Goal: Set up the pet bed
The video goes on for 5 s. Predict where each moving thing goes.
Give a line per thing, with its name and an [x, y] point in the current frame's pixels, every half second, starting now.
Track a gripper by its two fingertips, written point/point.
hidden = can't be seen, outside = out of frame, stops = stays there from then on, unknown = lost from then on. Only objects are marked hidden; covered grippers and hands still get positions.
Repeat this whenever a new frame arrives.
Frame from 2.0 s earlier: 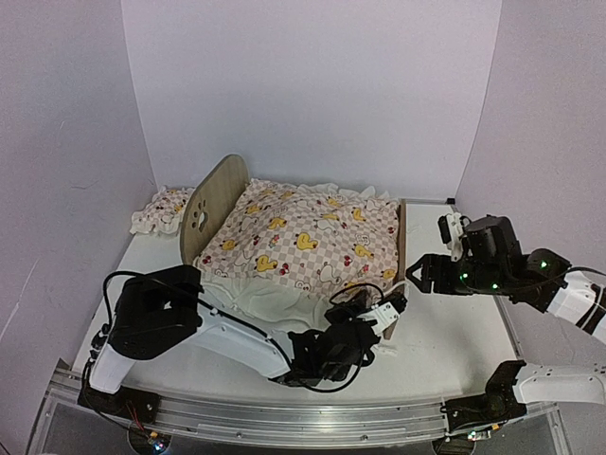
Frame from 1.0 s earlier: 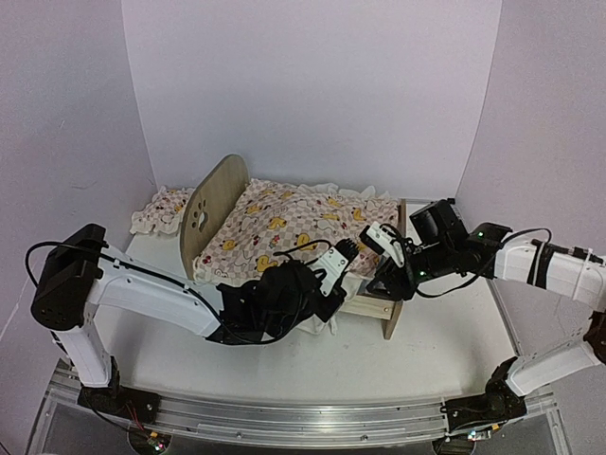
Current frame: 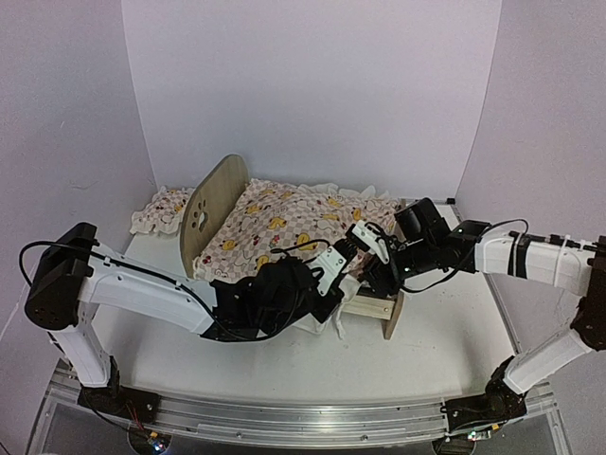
robot's left gripper: [341, 274]/[343, 275] [342, 270]/[343, 272] [345, 272]/[346, 273] [358, 277]/[359, 278] [354, 269]/[355, 270] [357, 271]/[358, 272] [367, 280]/[368, 281] [384, 284]/[385, 285] [374, 285]/[375, 286] [379, 281]/[380, 282] [365, 277]/[378, 291]
robot's right gripper: [354, 287]/[365, 271] [367, 281]/[368, 280] [362, 258]/[363, 257] [374, 266]/[374, 266] [373, 254]/[373, 253] [372, 260]/[372, 260] [379, 276]/[393, 269] [404, 285]/[429, 284] [393, 293]/[415, 292] [389, 296]/[410, 296] [398, 297]/[404, 298]

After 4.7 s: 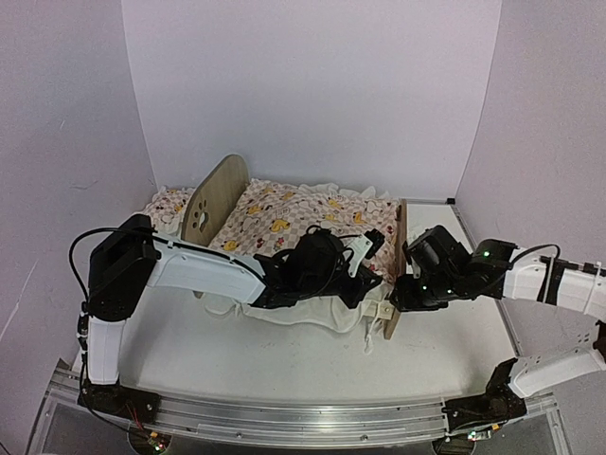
robot's left gripper: [377, 279]/[379, 281] [348, 266]/[366, 287] [333, 364]/[338, 386] [353, 338]/[355, 341] [368, 328]/[371, 333] [376, 317]/[382, 326] [381, 314]/[385, 319] [345, 323]/[354, 336] [365, 316]/[372, 325] [375, 313]/[384, 325] [372, 322]/[372, 323]
robot's right gripper: [391, 300]/[407, 300] [398, 296]/[405, 298] [396, 294]/[402, 295] [395, 294]/[401, 295] [395, 293]/[401, 295] [395, 292]/[402, 293] [397, 287]/[404, 289] stops

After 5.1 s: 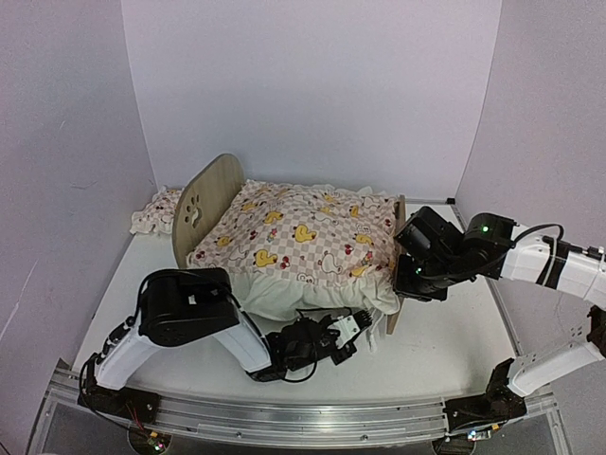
wooden pet bed frame: [287, 247] [277, 247] stops
duck-print ruffled mattress with ties: [296, 246] [287, 249] [287, 249] [287, 248] stops
robot's left gripper: [366, 327]/[366, 328] [367, 350]/[367, 350] [350, 346]/[350, 346] [342, 333]/[342, 334] [341, 335]/[341, 336] [342, 335]/[342, 335] [343, 337]/[343, 338] [344, 342]/[344, 342] [358, 356]/[358, 356] [352, 359]/[352, 359] [348, 354]/[348, 354]
robot's right gripper: [395, 286]/[402, 288] [382, 292]/[388, 293] [380, 305]/[406, 305] [368, 342]/[388, 340] [363, 325]/[379, 326] [371, 345]/[398, 344] [369, 343]/[390, 343] [374, 341]/[374, 341] [361, 290]/[361, 290] [354, 294]/[354, 294] [336, 322]/[336, 322]

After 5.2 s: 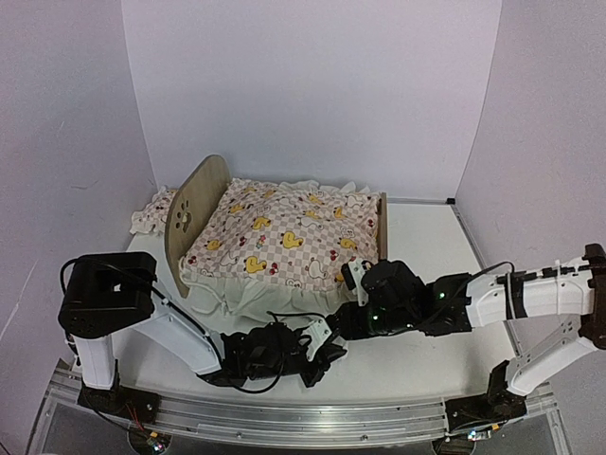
robot's left gripper: [344, 353]/[345, 353] [346, 351]/[346, 351] [342, 327]/[342, 328] [343, 324]/[343, 325] [344, 324]/[344, 324] [340, 329]/[341, 329] [344, 338]/[344, 339] [342, 339]/[343, 340] [340, 340]/[340, 340] [345, 356]/[345, 357] [340, 337]/[355, 364]
robot's right gripper: [329, 324]/[336, 324] [360, 315]/[379, 315] [362, 345]/[375, 343] [348, 330]/[365, 329] [338, 322]/[351, 322] [352, 327]/[352, 327] [376, 358]/[381, 357] [351, 341]/[369, 338] [355, 338]/[356, 338] [386, 336]/[387, 336] [388, 323]/[389, 323]

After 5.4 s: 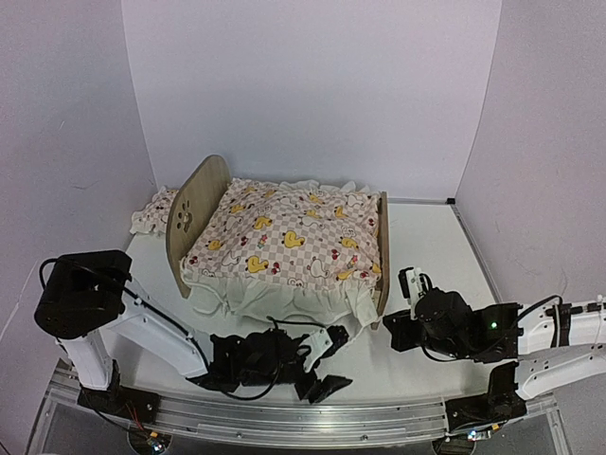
robot's left gripper: [335, 350]/[350, 378] [350, 308]/[371, 324] [353, 313]/[361, 319] [329, 296]/[329, 296] [307, 299]/[324, 315] [354, 308]/[366, 313] [360, 299]/[371, 300] [349, 292]/[358, 293] [344, 288]/[358, 290] [364, 298]/[376, 298] [362, 291]/[372, 291]

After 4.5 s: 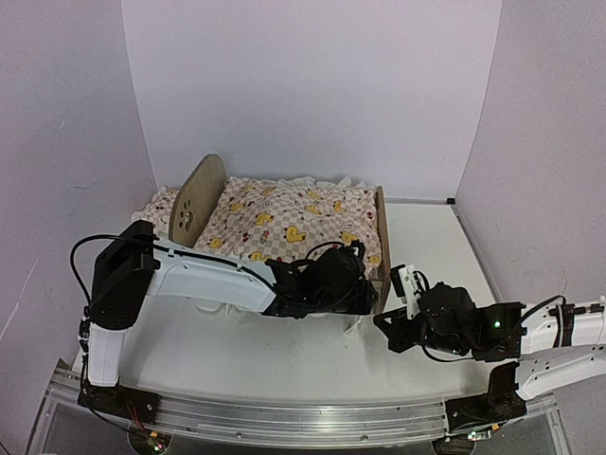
robot's left gripper: [364, 298]/[376, 298] [362, 291]/[372, 291] [362, 284]/[363, 284] [366, 283]/[367, 283] [361, 287]/[361, 287] [359, 284]/[360, 284] [353, 291]/[360, 292] [335, 292]/[340, 294] [341, 291]/[341, 291] [343, 284]/[345, 285] [342, 285]/[349, 291]
robot's right gripper: [375, 320]/[376, 319] [375, 320]/[376, 319] [373, 319]/[374, 319] [383, 307]/[384, 307] [374, 283]/[375, 283] [361, 279]/[362, 279] [352, 284]/[353, 284] stops

